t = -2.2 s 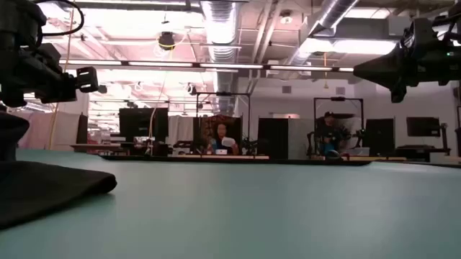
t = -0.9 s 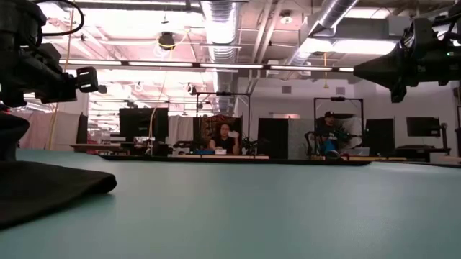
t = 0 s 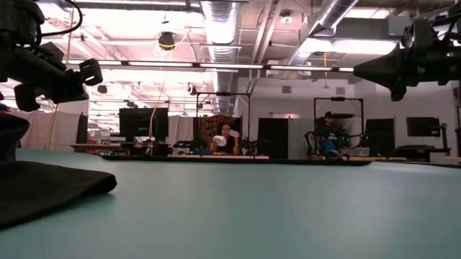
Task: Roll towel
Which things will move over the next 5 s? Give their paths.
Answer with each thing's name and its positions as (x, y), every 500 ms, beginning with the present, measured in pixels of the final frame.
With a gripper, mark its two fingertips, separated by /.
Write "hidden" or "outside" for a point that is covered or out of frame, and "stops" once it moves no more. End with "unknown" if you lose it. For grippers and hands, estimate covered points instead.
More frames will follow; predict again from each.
black towel: (37, 189) (37, 189) (37, 189) (37, 189) (37, 189) (37, 189) (37, 189) (37, 189) (40, 180) (54, 135) (67, 90)
left gripper: (85, 96)/(59, 100) (95, 72)/(76, 74) (104, 48)/(93, 49) (114, 24)/(109, 23) (96, 20)/(92, 19) (61, 17)/(56, 17) outside outside outside outside outside
right gripper: (354, 73)/(354, 69) (353, 75)/(353, 71) (353, 77)/(353, 72) (353, 78)/(353, 74) (353, 78)/(353, 74) (353, 78)/(354, 73) (354, 78)/(356, 70) (354, 78)/(357, 69) (355, 77)/(358, 69) (356, 76)/(360, 67) (357, 74)/(363, 65)

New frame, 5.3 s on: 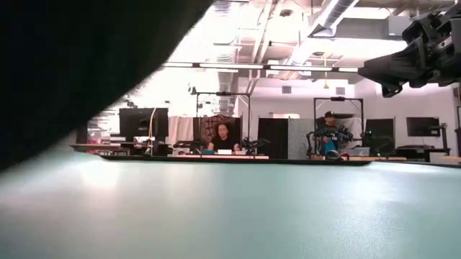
black towel: (75, 63) (263, 83) (315, 87) (284, 96) (279, 117) (273, 127) (271, 129) (270, 131) (273, 127) (273, 115) (269, 94)
left gripper: outside outside outside outside outside (254, 26)/(259, 23) (256, 28)/(260, 25) (258, 31)/(262, 28) (247, 28)/(251, 26) (239, 26)/(243, 24) outside
right gripper: (358, 73)/(364, 63) outside (375, 78)/(383, 63) (361, 84)/(368, 78) (347, 100)/(345, 94) (327, 124)/(315, 116) (298, 146)/(284, 140) (269, 168)/(253, 164) (278, 126)/(268, 121) (290, 91)/(284, 86) outside

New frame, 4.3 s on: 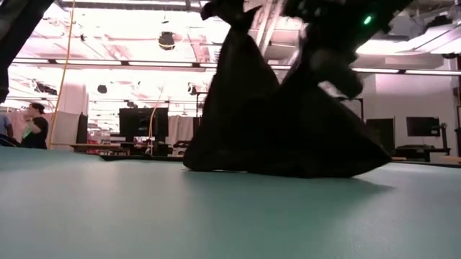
black towel: (275, 124) (271, 102) (267, 81) (266, 79) (266, 91) (265, 113) (273, 132) (296, 154) (310, 167) (310, 168) (286, 173)
left gripper: (239, 26)/(243, 24) outside outside outside outside outside (164, 75)/(168, 72) (174, 101)/(179, 97) (185, 114)/(189, 111) (200, 136)/(203, 133) (159, 161)/(163, 159)
right gripper: (290, 91)/(284, 86) outside outside outside outside outside (350, 87)/(344, 85) (351, 126)/(340, 124) (346, 136)/(336, 134) (335, 97)/(330, 94) (329, 69)/(325, 66)

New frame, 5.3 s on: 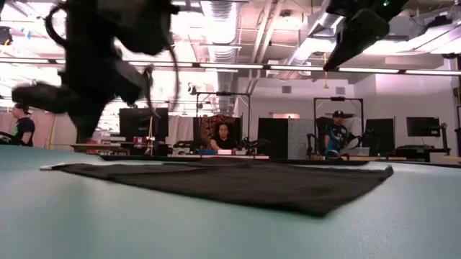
black towel: (249, 181) (243, 182) (242, 182) (242, 182) (242, 182) (242, 182) (242, 181) (242, 181) (231, 179) (226, 180) (209, 184)
left gripper: (82, 142)/(87, 140) (143, 79)/(147, 76) (158, 124)/(163, 120) (161, 148)/(168, 143) (155, 165)/(163, 160) (148, 167)/(154, 163) (137, 169)/(144, 166) (123, 174)/(130, 172) (104, 171)/(111, 169) (104, 163)/(109, 161) (113, 144)/(118, 141)
right gripper: (328, 70)/(323, 68) (294, 100)/(286, 98) (283, 138)/(272, 136) (282, 154)/(270, 153) (285, 164)/(272, 162) (291, 167)/(277, 164) (290, 167)/(280, 165) (286, 167)/(282, 165) (287, 166)/(283, 165) (291, 165)/(287, 164) (299, 164)/(294, 163)

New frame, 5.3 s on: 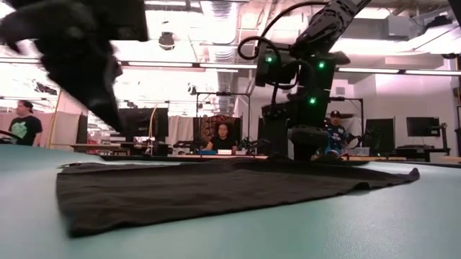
black towel: (199, 187) (197, 187) (193, 186) (176, 184) (171, 183) (170, 183) (168, 182) (167, 179) (170, 166) (197, 139) (215, 114)
left gripper: (119, 132)/(123, 129) (96, 158)/(104, 155) (71, 177)/(83, 175) (38, 176)/(51, 174) (24, 176)/(37, 173) (22, 176)/(35, 173) (22, 176)/(35, 173) (35, 167)/(47, 164) (74, 133)/(83, 130) (106, 94)/(113, 92) (124, 59)/(130, 57)
right gripper: (304, 163)/(299, 162) (304, 163)/(299, 162) (305, 161)/(299, 159) (305, 148)/(297, 146) (303, 156)/(294, 154) (309, 168)/(300, 165) (308, 169)/(302, 167) (302, 160)/(298, 158) (294, 128)/(290, 127) (303, 101)/(299, 99) (311, 75)/(307, 73)

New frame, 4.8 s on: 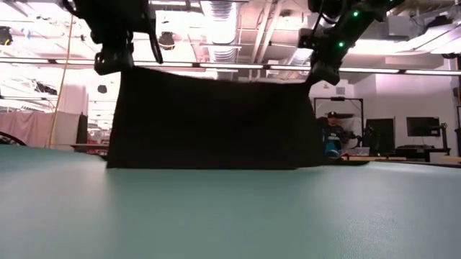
black towel: (215, 122) (215, 102) (225, 105) (228, 75) (239, 70) (243, 98) (236, 138) (230, 167) (238, 169) stops
left gripper: (124, 71)/(130, 69) (125, 40)/(130, 39) (144, 14)/(149, 13) outside outside outside (130, 129)/(137, 127) (135, 132)/(141, 129) (147, 112)/(152, 109) (137, 84)/(141, 81) (125, 65)/(130, 61)
right gripper: (308, 86)/(305, 83) (314, 58)/(310, 56) (322, 45)/(318, 42) (338, 17)/(334, 14) outside outside (327, 140)/(321, 137) (321, 144)/(311, 142) (287, 92)/(284, 90) (215, 78)/(212, 73) (150, 96)/(146, 91)

